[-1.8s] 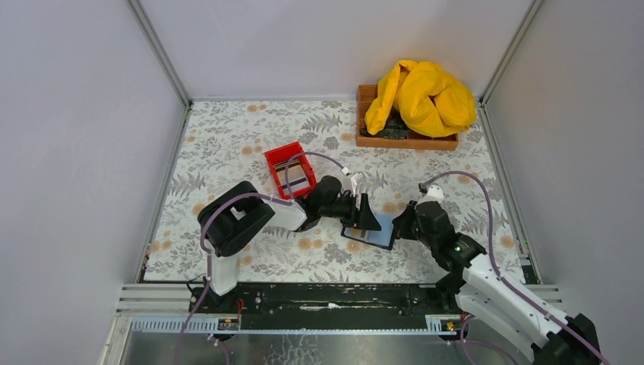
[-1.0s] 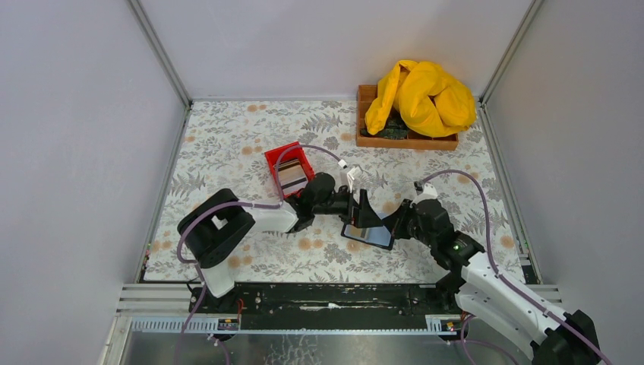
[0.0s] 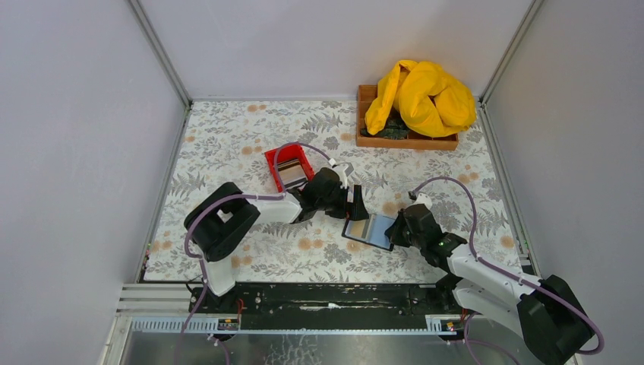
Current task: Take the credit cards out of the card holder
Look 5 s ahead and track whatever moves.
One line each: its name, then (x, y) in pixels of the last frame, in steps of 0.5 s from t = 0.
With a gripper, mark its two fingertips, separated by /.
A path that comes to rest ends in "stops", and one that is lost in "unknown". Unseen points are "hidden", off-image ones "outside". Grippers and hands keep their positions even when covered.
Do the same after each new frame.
black card holder: (369, 230) (369, 230) (370, 230) (372, 231) (376, 232) (381, 234) (383, 234) stops
robot's left gripper: (349, 213)/(369, 216) (349, 212)/(369, 215) (352, 216)/(373, 220) (356, 217)/(375, 222) (360, 218)/(378, 223) (364, 222)/(382, 226) (366, 226)/(384, 231) (374, 226)/(389, 230) (377, 230)/(391, 233) (378, 231)/(391, 234) (392, 225)/(405, 229)
robot's right gripper: (387, 231)/(387, 231) (387, 230)/(387, 230) (387, 230)/(387, 230) (388, 230)/(388, 230) (388, 230)/(388, 230) (388, 229)/(388, 229) (389, 229)/(389, 229) (391, 229)/(391, 229) (393, 228)/(393, 228) (397, 227)/(397, 227) (403, 222)/(404, 223)

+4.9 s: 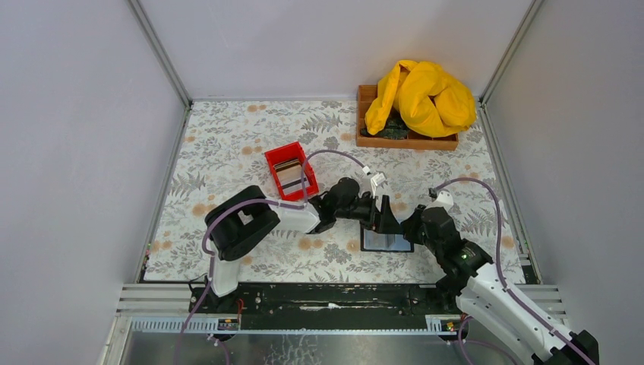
robot's left gripper: (391, 225)/(404, 230) (383, 225)/(397, 230) (379, 228)/(384, 229) (370, 214)/(374, 214) (371, 217)/(379, 217) (376, 226)/(385, 226) (371, 222)/(380, 222) (361, 204)/(379, 209) (353, 199)/(373, 205) (350, 198)/(361, 201) (356, 205)/(371, 208)
robot's right gripper: (402, 222)/(402, 222) (403, 223)/(413, 225) (403, 225)/(410, 226) (402, 224)/(402, 224) (398, 222)/(398, 222) (397, 223)/(397, 223) (394, 220)/(397, 221) (381, 245)/(383, 245) (375, 252)/(377, 252) (372, 222)/(380, 221) (406, 223)/(410, 224)

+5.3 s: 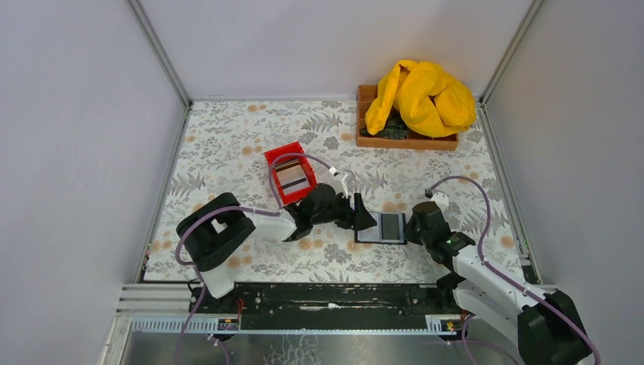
robot's left gripper: (362, 217)/(376, 220) (369, 223)/(383, 225) (374, 223)/(388, 225) (376, 223)/(391, 224) (378, 223)/(392, 223) (379, 225)/(392, 224) (379, 225)/(392, 224) (383, 227)/(396, 226) stops

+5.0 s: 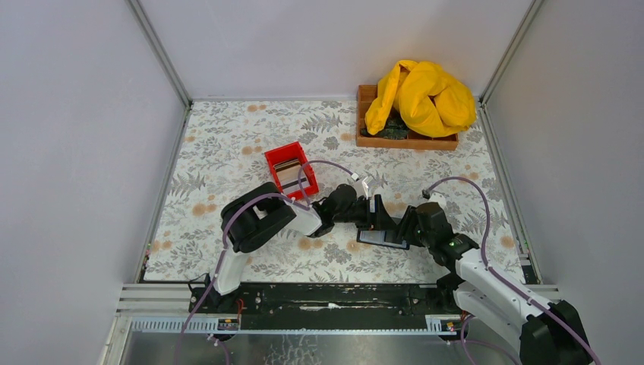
robot's right gripper: (395, 228)/(406, 231) (394, 228)/(404, 229) (394, 227)/(402, 229) (393, 229)/(400, 230) (386, 228)/(395, 228) (387, 220)/(397, 220) (396, 220)/(409, 222) (398, 224)/(412, 227) stops

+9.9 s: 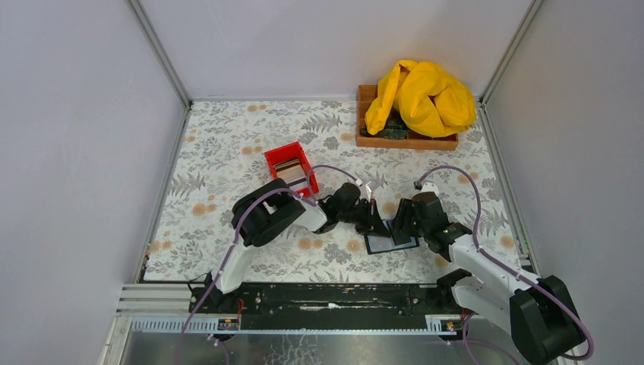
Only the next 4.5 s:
black card holder: (391, 235) (391, 235) (391, 235) (391, 235) (387, 234) (381, 233) stops
robot's left gripper: (390, 233)/(390, 233) (390, 233)/(390, 233) (385, 231)/(386, 231) (372, 223)/(380, 222) (381, 235)/(389, 235) (371, 236)/(377, 235) (361, 227)/(362, 227) (356, 235)/(356, 235) stops
robot's right gripper: (391, 222)/(406, 223) (381, 227)/(393, 227) (396, 219)/(410, 222) (402, 221)/(418, 225) (397, 226)/(407, 230) (392, 231)/(399, 234) (390, 230)/(398, 232) (379, 228)/(386, 229) (375, 231)/(382, 233) (374, 230)/(379, 231)

